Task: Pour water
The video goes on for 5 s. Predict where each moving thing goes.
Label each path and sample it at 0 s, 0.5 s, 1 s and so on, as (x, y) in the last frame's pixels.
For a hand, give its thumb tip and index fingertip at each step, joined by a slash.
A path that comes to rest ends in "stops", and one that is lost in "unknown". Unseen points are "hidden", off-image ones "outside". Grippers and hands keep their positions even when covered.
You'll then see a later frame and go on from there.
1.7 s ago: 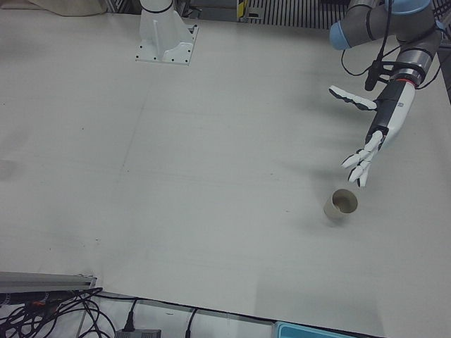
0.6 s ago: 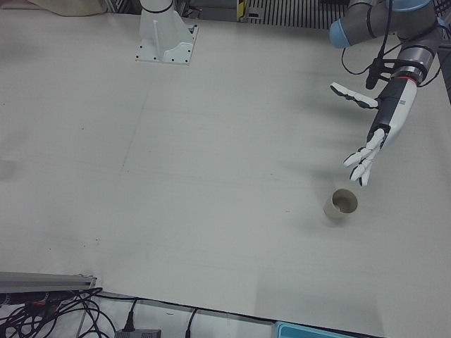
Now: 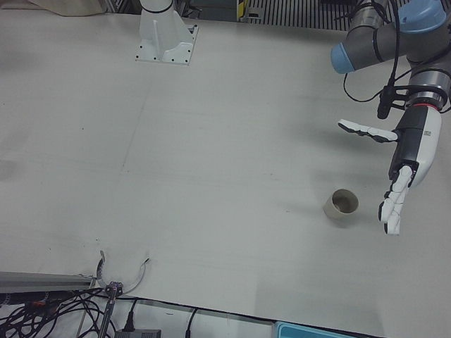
right robot hand: (338, 123)/(381, 220) (351, 119)/(397, 205) (357, 121)/(404, 199) (354, 132)/(399, 208) (348, 145)/(389, 218) (338, 162)/(370, 233) (333, 172)/(359, 240) (335, 174)/(358, 241) (335, 175)/(355, 240) (328, 176)/(348, 241) (325, 177)/(344, 241)

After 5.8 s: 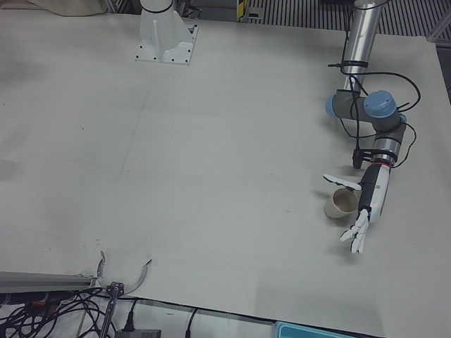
beige cylindrical cup: (341, 204) (341, 204) (341, 204) (341, 204) (334, 202) (330, 201) stops
right robot hand: (323, 176)/(340, 240) (323, 176)/(341, 240) (323, 175)/(341, 241) (322, 175)/(341, 241) (319, 175)/(337, 240) (317, 175)/(333, 239) (317, 175)/(332, 238) (316, 176)/(331, 237) (316, 176)/(329, 235) (315, 177)/(328, 234) (314, 183)/(325, 226)

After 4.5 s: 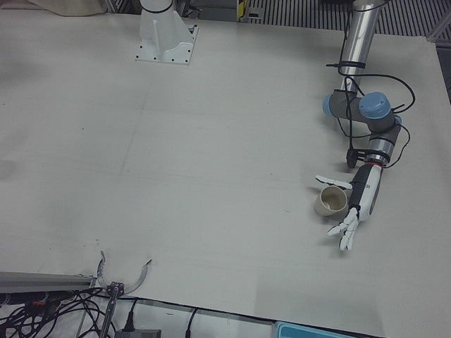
beige cylindrical cup: (330, 201) (331, 202) (331, 203) (332, 203) (330, 202) (327, 198) (330, 192) (334, 187) (337, 184) (340, 182) (342, 180)
right robot hand: (315, 177)/(328, 234) (314, 183)/(325, 226) (314, 189)/(322, 217) (314, 192)/(320, 214) (311, 192)/(318, 213) (309, 187)/(315, 209) (312, 182)/(319, 204) (315, 177)/(323, 200) (319, 175)/(327, 197) (323, 172)/(330, 194) (324, 170)/(332, 192)

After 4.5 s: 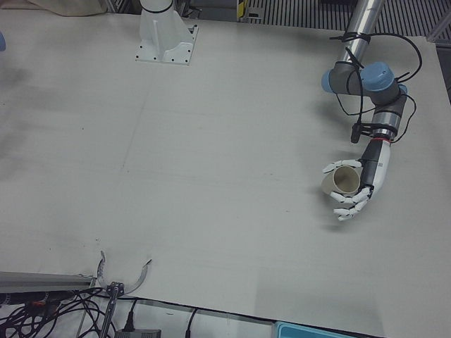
beige cylindrical cup: (340, 182) (342, 180) (343, 178) (345, 176) (347, 173) (349, 169) stops
right robot hand: (323, 172)/(330, 194) (324, 170)/(332, 192) (326, 168)/(334, 190) (328, 166)/(335, 188) (330, 163)/(338, 185) (332, 160)/(340, 181) stops

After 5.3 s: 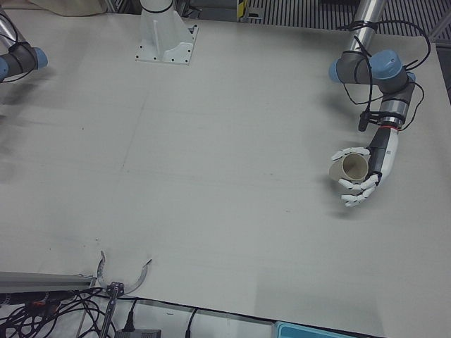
beige cylindrical cup: (349, 169) (349, 170) (350, 170) (350, 169) (350, 169) (337, 168) (302, 166) (267, 164) (217, 151) (156, 132) (126, 118)
right robot hand: (331, 159)/(339, 180) (332, 160)/(339, 181) (333, 161)/(341, 181) (333, 160)/(341, 181) (333, 160)/(341, 180) (320, 158)/(326, 179) (286, 155)/(288, 177) (251, 151)/(251, 174) (206, 137)/(199, 159) (154, 117)/(138, 136) (125, 105)/(108, 124)

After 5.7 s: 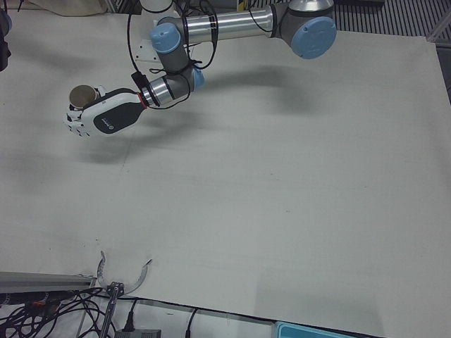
beige cylindrical cup: (86, 101) (84, 100) (82, 99) (81, 98) (117, 121) (165, 151) (212, 180) (307, 199) (328, 198) (350, 197) (365, 196)
right robot hand: (87, 89)/(68, 108) (85, 89)/(65, 106) (83, 88)/(62, 104) (82, 87)/(61, 103) (116, 108)/(98, 127) (161, 137)/(147, 158) (206, 165)/(195, 189) (291, 191)/(291, 210) (311, 190)/(314, 209) (332, 190)/(338, 208) (347, 189)/(354, 207)

